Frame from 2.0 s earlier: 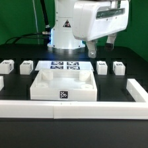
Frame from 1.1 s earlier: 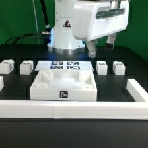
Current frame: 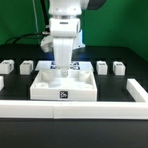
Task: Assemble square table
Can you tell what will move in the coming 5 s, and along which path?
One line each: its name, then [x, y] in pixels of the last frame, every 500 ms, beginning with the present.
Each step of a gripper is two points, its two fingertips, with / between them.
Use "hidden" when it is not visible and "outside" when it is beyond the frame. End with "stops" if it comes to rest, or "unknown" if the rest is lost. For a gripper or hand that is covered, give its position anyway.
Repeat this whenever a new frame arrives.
white square tabletop: [64, 85] [64, 85] [65, 87] [67, 88] [81, 89] [101, 92] [105, 92] stops
gripper: [64, 75]/[66, 67] [64, 82]/[65, 74] [64, 78]/[64, 77] [64, 78]/[64, 77] [83, 81]/[82, 80] [97, 85]/[97, 84] [98, 87]/[96, 82] [98, 89]/[96, 80] [98, 89]/[96, 80] [116, 68]/[121, 62] [120, 65]/[134, 60]

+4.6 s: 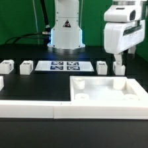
white table leg: [119, 68] [119, 68] [119, 68] [119, 68] [119, 68] [119, 68] [120, 68] [122, 68] [122, 64] [118, 46] [119, 43]
gripper: [120, 66]/[128, 60] [120, 65]/[134, 60] [118, 66]/[137, 64] [115, 63]/[134, 62] [114, 62]/[134, 63] [112, 64]/[131, 65] [113, 67]/[132, 68] [118, 67]/[127, 68] [118, 67]/[126, 68] [112, 43]/[122, 43] [114, 44]/[124, 43]

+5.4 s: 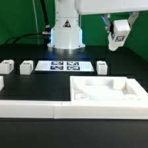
white table leg: [119, 35] [124, 50] [127, 59] [128, 64] [131, 72] [134, 78] [135, 81] [133, 84] stops
gripper: [110, 34]/[122, 33] [116, 41]/[128, 40] [120, 53]/[132, 52] [119, 57]/[132, 56] [122, 66]/[134, 65] [127, 71]/[139, 70] [127, 75]/[139, 74] [126, 79]/[138, 78] [120, 80]/[143, 78] [118, 80]/[145, 78] [118, 74]/[147, 72]

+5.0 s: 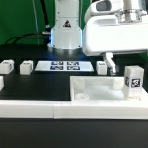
gripper: [118, 74]/[147, 72] [125, 82]/outside [119, 82]/[147, 78] [118, 79]/[146, 76] [126, 78]/[139, 77] [128, 77]/[140, 79] [131, 76]/[137, 81] [128, 77]/outside [124, 78]/outside [125, 81]/outside [128, 81]/[141, 82]

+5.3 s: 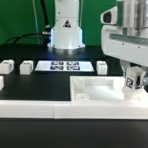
gripper: [129, 80]/[140, 83] [136, 81]/[139, 85] [124, 82]/outside [116, 85]/[146, 86] [123, 84]/outside [127, 83]/[141, 84] [126, 82]/[136, 85] [127, 81]/[131, 85] [120, 81]/[143, 86] [118, 81]/[147, 83] [125, 79]/[146, 77]

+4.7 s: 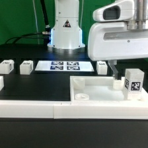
white square tabletop: [105, 92] [105, 92] [105, 92] [105, 92] [105, 92] [105, 91] [105, 90] [104, 90] [103, 91] [102, 92] [102, 92]
white table leg: [133, 86] [133, 86] [133, 86] [133, 86] [133, 86] [133, 86] [134, 86] [132, 86] [131, 86] [130, 86] [130, 86]
gripper: [121, 79]/outside [129, 79]/[142, 78] [126, 78]/[139, 79] [126, 78]/[139, 79] [125, 77]/[136, 80] [128, 75]/[131, 79] [129, 75]/[129, 79] [130, 74]/[128, 79] [131, 73]/[127, 82] [131, 73]/[126, 83] [130, 70]/[127, 79]

